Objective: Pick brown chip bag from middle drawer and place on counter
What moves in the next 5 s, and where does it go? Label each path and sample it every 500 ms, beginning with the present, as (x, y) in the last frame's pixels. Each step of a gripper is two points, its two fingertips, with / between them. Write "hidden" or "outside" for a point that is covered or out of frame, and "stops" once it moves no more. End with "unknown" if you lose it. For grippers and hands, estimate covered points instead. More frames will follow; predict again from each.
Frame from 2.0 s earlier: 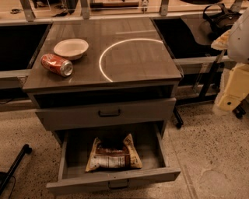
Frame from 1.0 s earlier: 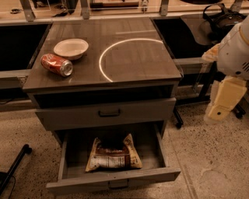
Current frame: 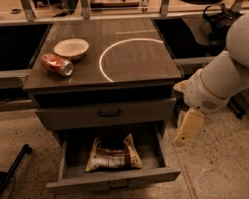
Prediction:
robot gripper with yellow fingers: (177, 144)/(175, 87) (173, 146)/(172, 90) (161, 150)/(165, 98) (147, 156)/(154, 107) (135, 159)/(145, 114) (131, 162)/(139, 118) (127, 165)/(133, 122) (117, 169)/(124, 129) (116, 169)/(123, 130) (111, 170)/(118, 133) (107, 169)/(116, 135)

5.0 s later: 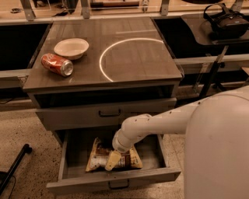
brown chip bag: (114, 155) (114, 155) (114, 155) (111, 156) (107, 157) (111, 156) (126, 151) (129, 147) (136, 136) (145, 121) (148, 115)
robot gripper with yellow fingers: (107, 169)/(116, 135) (106, 167)/(113, 138) (104, 165)/(110, 143) (102, 161)/(106, 145) (100, 157)/(103, 148) (105, 153)/(106, 148) (123, 148)/(123, 143) (125, 145)/(125, 139) (131, 135)/(131, 128) (139, 121)/(139, 114) (142, 115)/(142, 107)

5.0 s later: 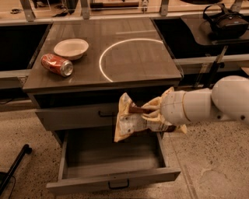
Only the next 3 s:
brown chip bag: (148, 115) (157, 97) (160, 71) (156, 52) (146, 43) (139, 37) (136, 40)
robot gripper with yellow fingers: (142, 115)/(142, 107) (150, 97)/(150, 89) (154, 70)/(153, 61) (150, 50)/(150, 41) (140, 38)/(141, 30) (133, 31)/(135, 23) (131, 32)/(133, 24)

